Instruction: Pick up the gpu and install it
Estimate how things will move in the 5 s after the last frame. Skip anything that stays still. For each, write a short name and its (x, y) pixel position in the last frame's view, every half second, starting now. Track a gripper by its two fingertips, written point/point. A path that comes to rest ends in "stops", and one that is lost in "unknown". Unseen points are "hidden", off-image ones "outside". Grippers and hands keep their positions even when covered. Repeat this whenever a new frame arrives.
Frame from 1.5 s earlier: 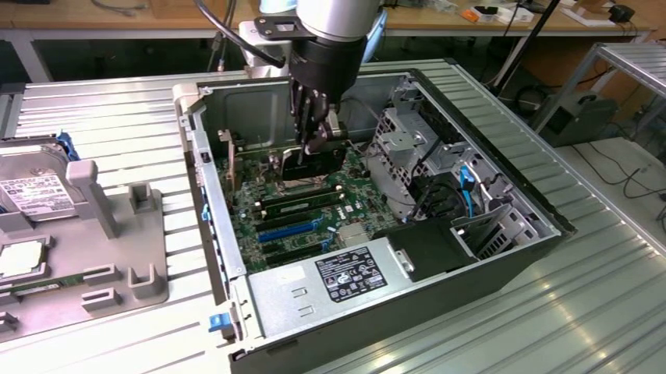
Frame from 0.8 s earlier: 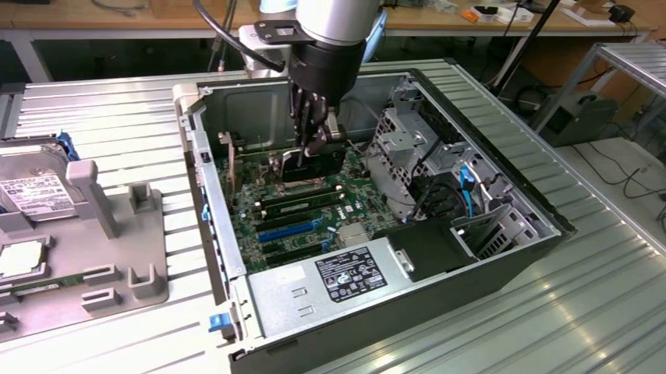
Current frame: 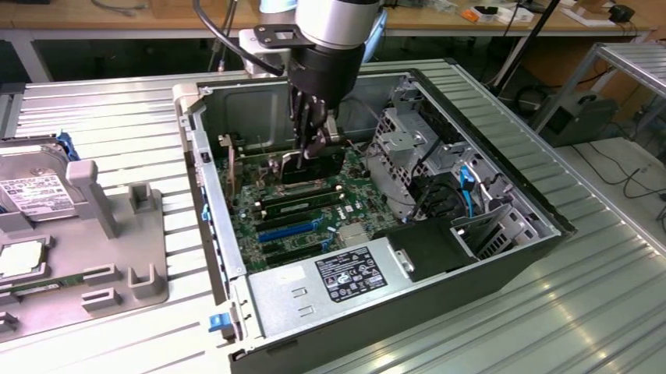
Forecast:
graphics card with black heatsink: (292, 168) (293, 170) (293, 171) (293, 173) (294, 178) (295, 187) (296, 195) (297, 203) (296, 210) (290, 210) (288, 210)
gripper: (300, 154)/(305, 163) (300, 155)/(304, 164) (301, 155)/(305, 164) (302, 158)/(306, 167) (304, 163)/(308, 172) (307, 174)/(311, 183) (306, 179)/(311, 188) (305, 185)/(310, 195) (307, 196)/(311, 206) (297, 198)/(301, 207) (297, 199)/(301, 208)

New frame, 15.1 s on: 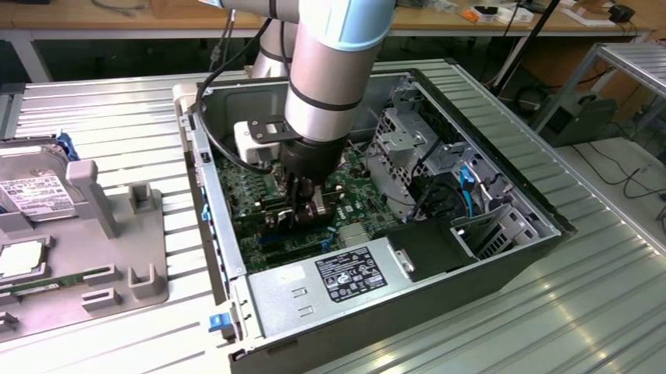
gripper: (292, 211)/(296, 221) (293, 200)/(299, 214) (296, 206)/(296, 208) (296, 207)/(296, 207) (296, 207)/(296, 207) (296, 207)/(296, 207) (295, 208)/(296, 208) (295, 209)/(295, 210) (289, 204)/(290, 205) (278, 203)/(279, 203) (264, 206)/(264, 206)

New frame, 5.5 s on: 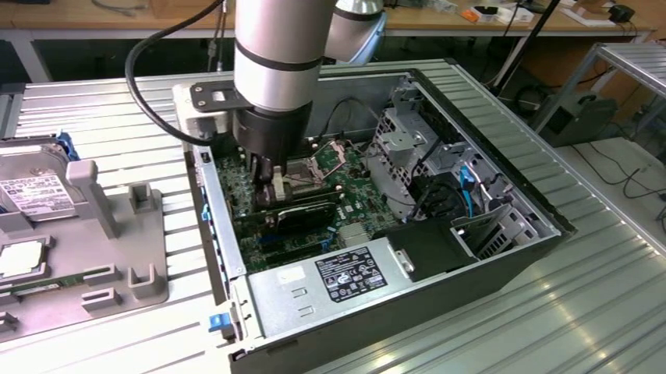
gripper: (260, 204)/(260, 205) (255, 200)/(255, 201) (247, 202)/(247, 202) (241, 202)/(241, 202) (236, 202)/(236, 203) stops

